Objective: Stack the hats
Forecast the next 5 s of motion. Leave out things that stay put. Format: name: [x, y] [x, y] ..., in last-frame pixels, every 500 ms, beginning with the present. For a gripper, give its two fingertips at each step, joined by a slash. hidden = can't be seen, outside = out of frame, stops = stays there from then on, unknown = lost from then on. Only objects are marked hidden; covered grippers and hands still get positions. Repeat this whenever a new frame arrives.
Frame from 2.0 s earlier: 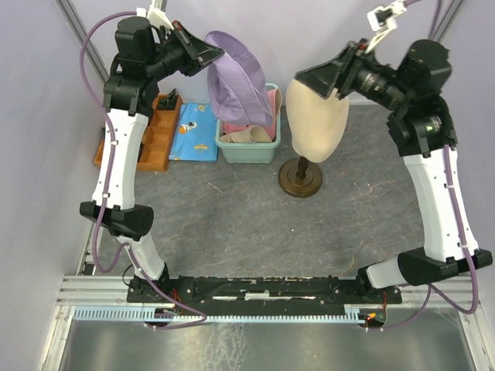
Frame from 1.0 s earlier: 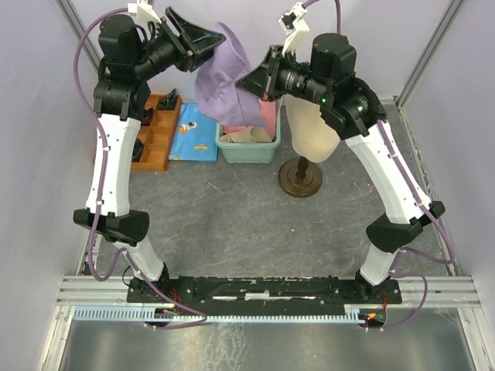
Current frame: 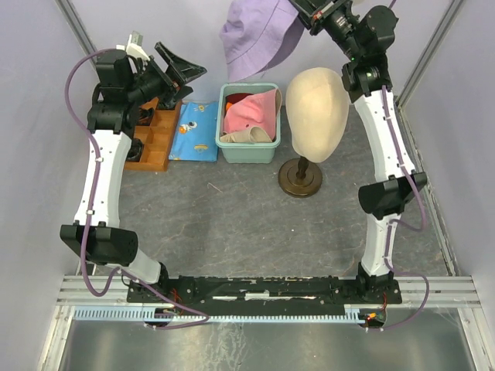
purple bucket hat: [261, 35] [300, 42] [300, 46] [281, 57] [284, 71] [309, 80] [317, 94] [324, 92] [321, 93] [319, 96] [318, 98]
robot's left gripper: [192, 88]/[204, 71] [193, 89]/[205, 72] [200, 99]/[213, 83] [205, 99]/[218, 84] [205, 100]/[217, 85] [218, 110]/[231, 97] [237, 116]/[247, 104] [243, 116]/[252, 105] [251, 116]/[260, 105] [263, 125]/[271, 113] [280, 120]/[283, 105]
robot's right gripper: outside [314, 5]/[314, 5] [324, 10]/[324, 10] [301, 19]/[301, 19] [304, 34]/[304, 34] [337, 56]/[337, 56] [348, 97]/[348, 97] [364, 89]/[364, 89] [352, 95]/[352, 95] [350, 102]/[350, 102] [350, 102]/[350, 102]

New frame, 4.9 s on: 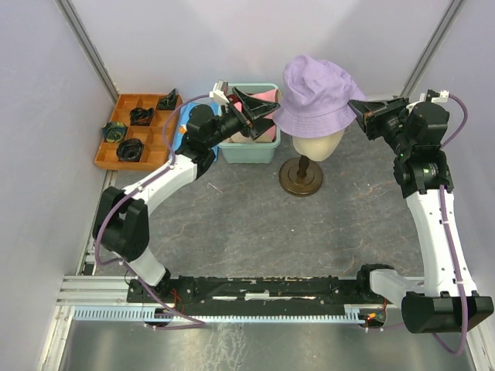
robot's left gripper: [276, 120]/[279, 105] [284, 114]/[284, 104] [283, 117]/[283, 116] [280, 139]/[280, 139] [272, 132]/[271, 126] [269, 119]/[268, 114] [277, 117]/[276, 111] [283, 120]/[282, 114] [281, 122]/[280, 116] [282, 124]/[282, 117] [284, 131]/[283, 123]
robot's right gripper: [350, 102]/[350, 102] [350, 105]/[350, 105] [350, 112]/[350, 112] [349, 123]/[349, 123] [348, 122]/[348, 122] [347, 120]/[347, 120] stops

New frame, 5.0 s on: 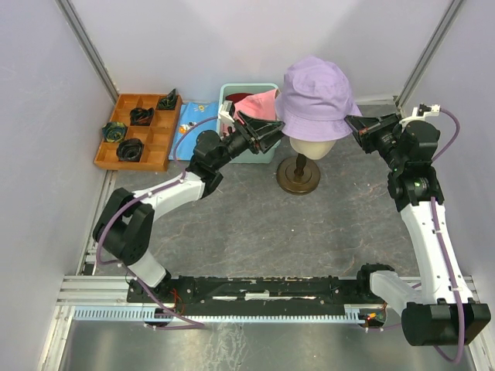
purple bucket hat: [316, 100] [317, 101] [317, 101] [308, 107] [306, 103] [307, 99] [308, 98] [309, 95] stops
mannequin head on stand: [309, 127] [309, 127] [309, 127] [304, 129] [303, 124] [303, 121] [304, 120] stops
robot's left gripper: [285, 131]/[284, 123] [288, 124]/[285, 116] [286, 114]/[286, 114] [275, 131]/[275, 131] [283, 119]/[283, 119] [281, 115]/[281, 114] [280, 114]/[279, 111] [282, 108]/[281, 105] stops
robot's right gripper: [346, 119]/[346, 119] [346, 119]/[346, 119] [345, 119]/[345, 119] [338, 126]/[338, 126] [340, 120]/[340, 120] [339, 151]/[344, 159] [358, 125]/[357, 132] [350, 105]/[343, 114] [339, 88]/[332, 97] [332, 88]/[327, 95] [332, 87]/[332, 87]

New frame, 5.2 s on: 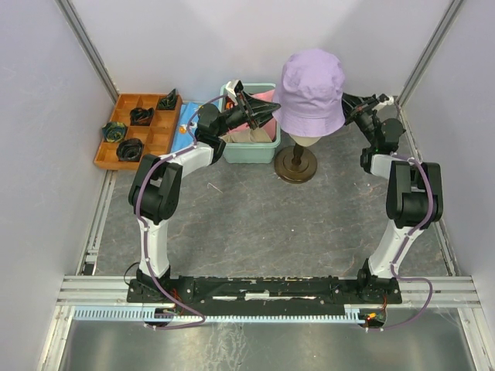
robot's left gripper: [282, 109]/[281, 106] [281, 114]/[280, 111] [278, 118]/[277, 115] [238, 120]/[239, 112] [220, 113]/[236, 101] [224, 120]/[238, 111] [229, 90]/[242, 87] [215, 64]/[228, 52] [219, 116]/[237, 104] [230, 123]/[246, 116] [229, 125]/[232, 124]
robot's right gripper: [333, 93]/[333, 93] [337, 104]/[337, 104] [336, 106]/[335, 112] [342, 122]/[344, 133] [342, 128]/[345, 138] [344, 127]/[347, 137] [346, 126]/[349, 136] [348, 123]/[352, 132] [348, 123]/[352, 132] [347, 129]/[351, 138] [346, 130]/[351, 139]

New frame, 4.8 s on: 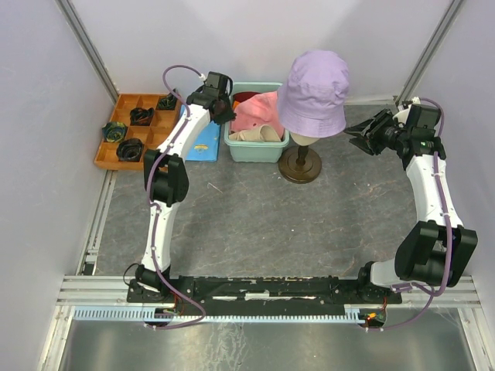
teal plastic bin: [257, 122] [245, 140] [233, 158] [216, 189] [180, 190] [174, 181] [176, 179] stops
pink bucket hat: [260, 113] [249, 132] [239, 150] [219, 180] [182, 181] [176, 166] [177, 166] stops
beige hat: [256, 134] [245, 156] [233, 178] [223, 210] [206, 202] [207, 176] stops
orange hat: [237, 106] [224, 122] [210, 138] [184, 174] hidden hidden hidden [158, 196] stops
dark red hat: [247, 98] [235, 114] [222, 130] [196, 163] [151, 183] [144, 177] [146, 180] [148, 185] stops
robot's left gripper: [230, 121]/[234, 120] [225, 133]/[228, 132] [205, 153]/[208, 153] [184, 199]/[187, 198] [168, 221]/[169, 218] [171, 203]/[172, 194] [167, 186]/[170, 168] [147, 181]/[162, 162] [140, 178]/[158, 162] [149, 173]/[171, 164] [147, 167]/[170, 162]
robot's right gripper: [346, 130]/[351, 139] [346, 131]/[350, 140] [340, 133]/[345, 141] [332, 133]/[336, 141] [329, 133]/[333, 142] [327, 133]/[332, 142] [322, 133]/[327, 141] [322, 133]/[327, 142] [327, 132]/[333, 143] stops

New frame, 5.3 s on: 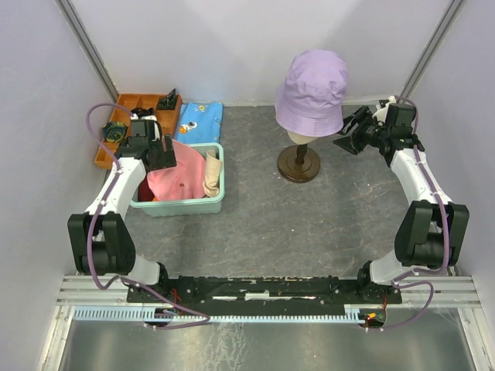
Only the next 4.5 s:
pink bucket hat: [177, 170] [182, 158] [197, 143] [194, 146] [185, 149] [181, 146] [177, 144] [172, 142] [168, 142] [167, 143]
beige hat: [210, 174] [208, 175] [201, 177] stops
orange hat: [158, 196] [164, 189] [169, 184] stops
robot's left gripper: [147, 167]/[170, 163] [172, 155]/[172, 155] [193, 129]/[193, 129] [191, 149]/[191, 149] [159, 152]/[176, 150] [139, 155]/[162, 149] [131, 177]/[155, 170] [145, 196]/[161, 192] [152, 193]/[168, 190] [163, 196]/[163, 196]

